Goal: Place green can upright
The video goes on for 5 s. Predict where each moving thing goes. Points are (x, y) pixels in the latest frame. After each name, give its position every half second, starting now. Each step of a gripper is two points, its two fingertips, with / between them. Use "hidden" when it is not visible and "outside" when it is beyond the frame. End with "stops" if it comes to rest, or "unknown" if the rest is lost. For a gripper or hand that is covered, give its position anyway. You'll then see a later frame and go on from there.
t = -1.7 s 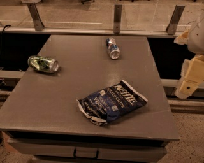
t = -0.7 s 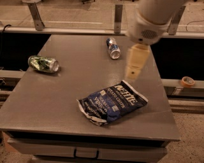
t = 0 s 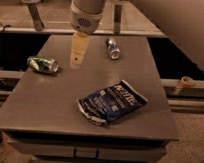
green soda can: (43, 65) (43, 65) (43, 65) (43, 65) (43, 65) (43, 65) (43, 65) (41, 62) (36, 53) (33, 44) (36, 36)
robot gripper with yellow fingers: (75, 67)/(84, 25) (68, 66)/(78, 25) (56, 63)/(68, 25) (42, 62)/(57, 28) (34, 68)/(53, 36) (30, 72)/(52, 43) (27, 74)/(49, 50) (31, 70)/(42, 56) (25, 60)/(36, 46) (23, 51)/(33, 37) (27, 44)/(36, 30)

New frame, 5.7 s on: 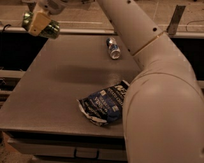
green soda can: (41, 25) (36, 36) (43, 45) (47, 47) (50, 48) (58, 57) (66, 61) (73, 62) (80, 63) stops
robot gripper with yellow fingers: (33, 34)/(40, 20) (31, 46)/(36, 31) (36, 54)/(40, 38) (40, 55)/(42, 38) (43, 55)/(45, 39) (50, 62)/(54, 47) (58, 66)/(63, 50) (67, 67)/(72, 51) (74, 67)/(80, 52) stops

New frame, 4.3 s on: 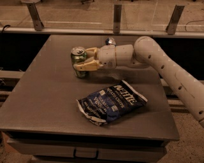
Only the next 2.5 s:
robot gripper with yellow fingers: (75, 67)/(80, 52) (74, 68)/(80, 52) (77, 73)/(83, 48) (84, 75)/(92, 39) (107, 54)/(123, 17) (126, 37)/(149, 0)

